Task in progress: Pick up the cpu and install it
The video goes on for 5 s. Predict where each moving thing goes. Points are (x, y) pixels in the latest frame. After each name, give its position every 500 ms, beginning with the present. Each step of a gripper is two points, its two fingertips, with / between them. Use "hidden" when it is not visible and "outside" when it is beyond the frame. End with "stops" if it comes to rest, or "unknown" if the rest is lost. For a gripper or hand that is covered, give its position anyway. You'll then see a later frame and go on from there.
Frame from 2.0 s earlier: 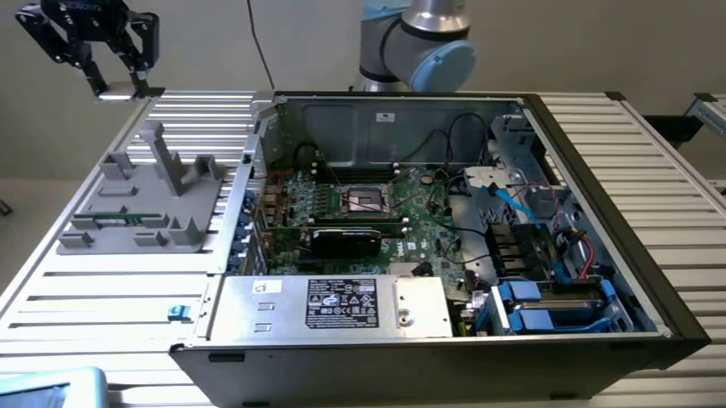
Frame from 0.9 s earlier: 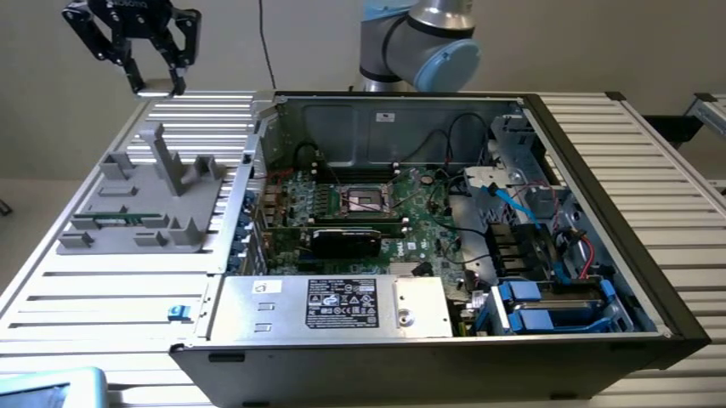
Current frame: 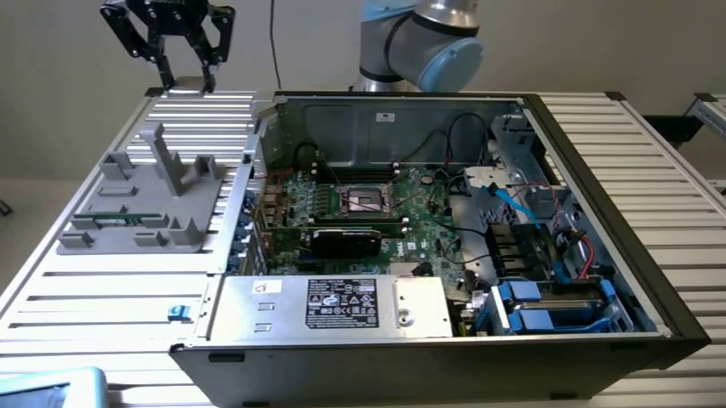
silver square CPU: (188, 84) (205, 83) (223, 83) (241, 83) (259, 83) (276, 83) (290, 83) (303, 84) (316, 84) (328, 88) (340, 92)
gripper: (209, 88)/(172, 86) (226, 87)/(190, 85) (243, 86)/(207, 84) (260, 86)/(224, 84) (278, 86)/(242, 84) (295, 86)/(260, 84) (312, 86)/(277, 84) (324, 87)/(290, 85) (334, 87)/(300, 87) (344, 90)/(310, 90) (358, 94)/(324, 94)

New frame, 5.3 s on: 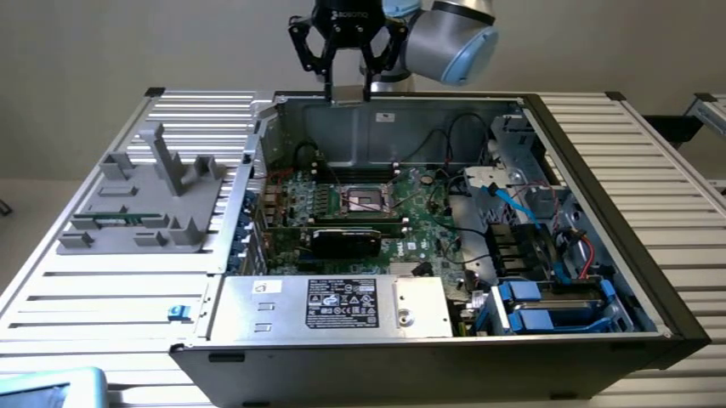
silver square CPU: (347, 95) (356, 100) (362, 104) (364, 107) (365, 109) (367, 112) stops
gripper: (364, 97)/(330, 97) (369, 102)/(336, 103) (380, 107)/(348, 108) (384, 113)/(352, 113) (384, 116)/(352, 116) stops

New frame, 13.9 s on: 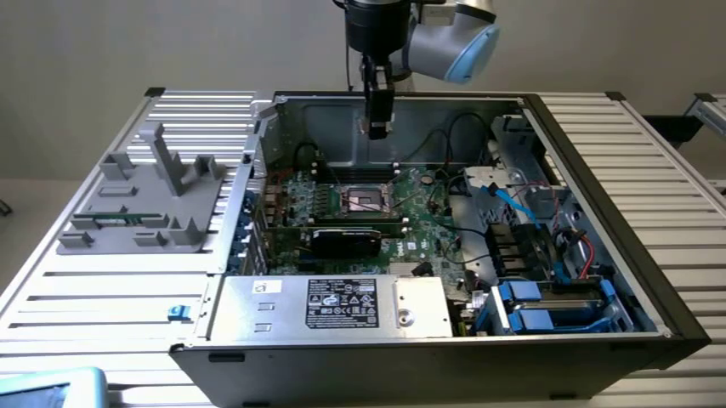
silver square CPU: (373, 125) (373, 128) (373, 131) (373, 134) (373, 137) (373, 143) (373, 149) (373, 154) (373, 160) (372, 165) (371, 170)
gripper: (377, 136)/(373, 118) (376, 136)/(373, 117) (376, 138)/(373, 119) (376, 143)/(373, 124) (376, 149)/(373, 129) (375, 155)/(373, 135) (375, 161)/(372, 141) (375, 166)/(372, 146) (374, 172)/(372, 152) (374, 177)/(372, 156) (373, 182)/(371, 161)

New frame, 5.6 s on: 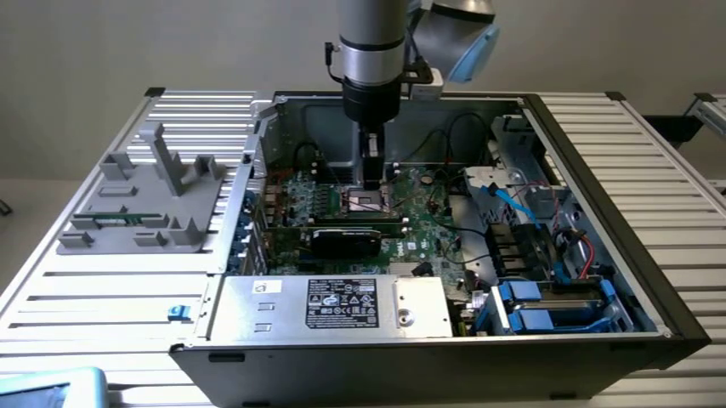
silver square CPU: (369, 177) (367, 180) (366, 182) (366, 182) (366, 186) (365, 188) (364, 191) stops
gripper: (371, 187)/(370, 167) (369, 190)/(368, 169) (369, 191)/(368, 170) (369, 191)/(368, 171) (368, 194)/(367, 174) (367, 196)/(366, 176) (367, 198)/(365, 178) (366, 201)/(365, 180) stops

